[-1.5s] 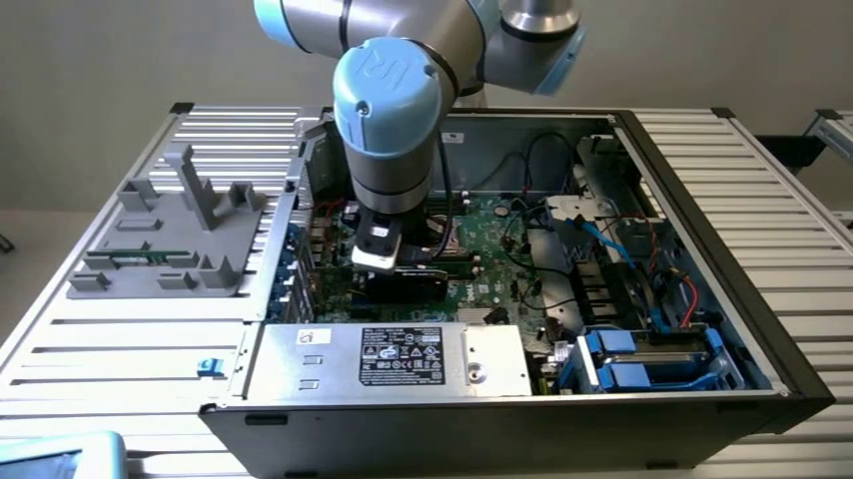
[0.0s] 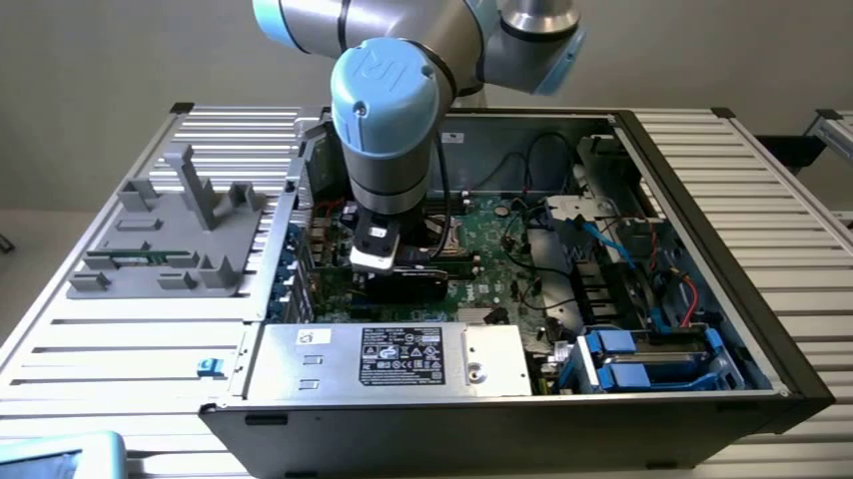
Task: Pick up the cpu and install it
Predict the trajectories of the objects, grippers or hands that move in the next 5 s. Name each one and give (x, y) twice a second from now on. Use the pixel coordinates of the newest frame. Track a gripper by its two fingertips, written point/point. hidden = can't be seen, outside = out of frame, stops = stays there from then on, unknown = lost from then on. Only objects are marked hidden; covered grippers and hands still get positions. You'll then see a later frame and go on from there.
gripper: (393, 248)/(395, 249) (393, 249)/(395, 249) (392, 249)/(393, 249) (392, 250)/(393, 250) (392, 250)/(393, 250) (392, 249)/(393, 249) (392, 249)/(393, 250) (392, 250)/(393, 250) (392, 248)/(393, 248) (392, 238)/(393, 238) (391, 226)/(393, 226)

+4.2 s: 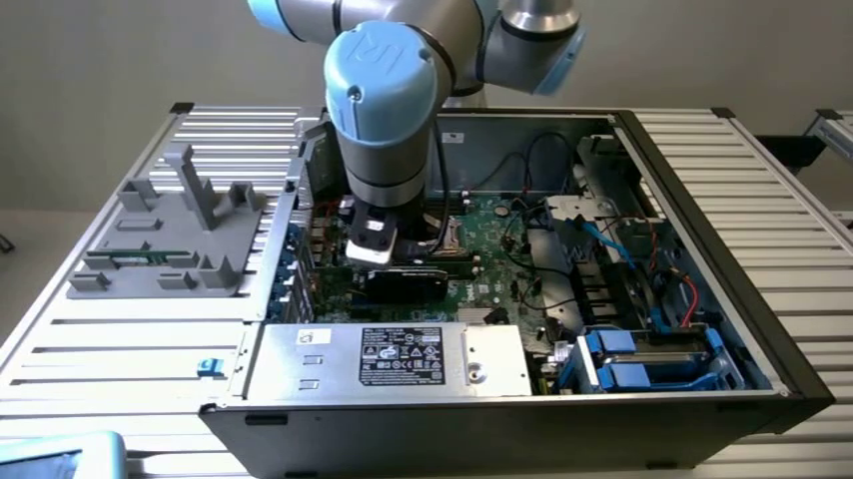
gripper: (392, 245)/(393, 245) (392, 233)/(393, 234) (391, 221)/(393, 221) (391, 210)/(393, 210) (391, 206)/(393, 206) (391, 212)/(393, 212) (392, 215)/(393, 215) (392, 213)/(393, 214) (395, 209)/(397, 209) (406, 205)/(407, 206) (410, 205)/(411, 205)

